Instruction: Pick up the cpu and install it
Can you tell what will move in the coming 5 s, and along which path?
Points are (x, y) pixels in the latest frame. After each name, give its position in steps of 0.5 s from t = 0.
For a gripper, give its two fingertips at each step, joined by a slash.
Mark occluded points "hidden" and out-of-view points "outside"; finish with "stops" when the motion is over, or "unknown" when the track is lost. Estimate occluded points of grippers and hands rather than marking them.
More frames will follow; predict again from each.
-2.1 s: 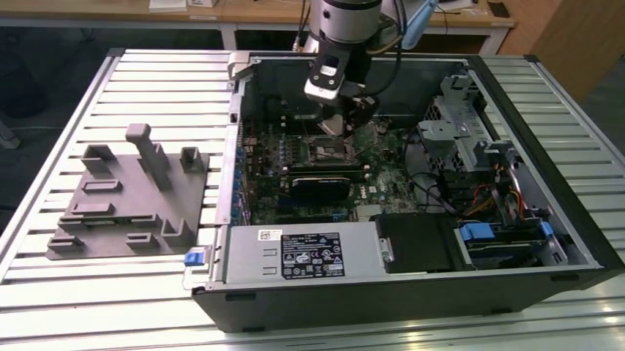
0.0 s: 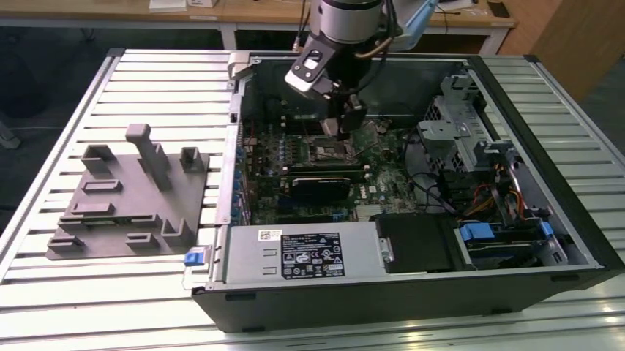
silver square CPU: (336, 127) (336, 127) (336, 127) (336, 130) (335, 133) (335, 136) (334, 138) (334, 140) (334, 142) stops
gripper: (343, 144)/(335, 127) (342, 145)/(336, 127) (341, 146)/(337, 129) (340, 148)/(337, 131) (340, 151)/(336, 133) (339, 153)/(336, 136) (339, 156)/(335, 138) (338, 157)/(335, 139) (338, 158)/(334, 141) stops

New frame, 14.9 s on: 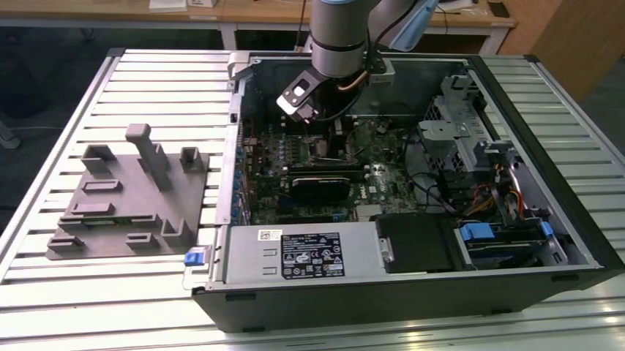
gripper: (333, 161)/(330, 144) (332, 157)/(331, 149) (332, 153)/(332, 152) (332, 153)/(332, 153) (332, 153)/(331, 153) (332, 153)/(332, 153) (332, 153)/(332, 153) (332, 151)/(332, 151) (332, 147)/(332, 147) (333, 143)/(333, 143) (333, 139)/(333, 139)

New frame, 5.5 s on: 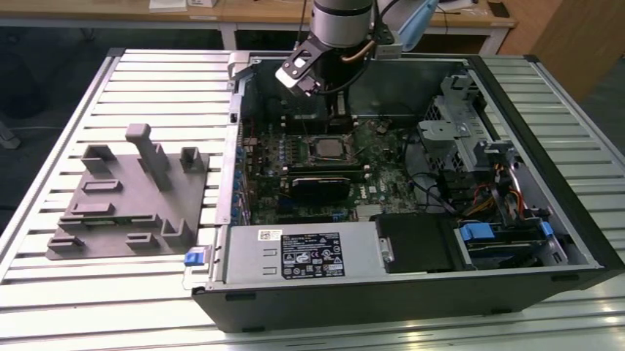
gripper: (334, 136)/(334, 136) (334, 136)/(334, 136) (334, 136)/(334, 136) (334, 135)/(334, 135) (334, 132)/(334, 132) (335, 130)/(335, 130) (335, 130)/(335, 129) (339, 130)/(339, 129) (343, 129)/(342, 129) (348, 129)/(348, 129) (354, 129)/(354, 129)

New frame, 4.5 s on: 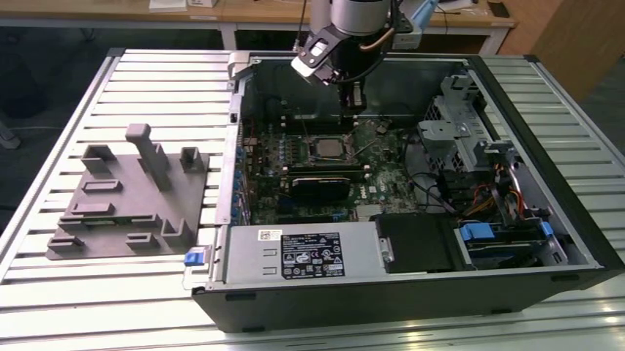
gripper: (348, 129)/(348, 129) (354, 129)/(354, 129) (362, 129)/(362, 129) (371, 128)/(371, 128) (380, 128)/(380, 128) (386, 128)/(385, 128) (386, 130)/(386, 130) (385, 132)/(385, 132) (385, 135)/(385, 135) stops

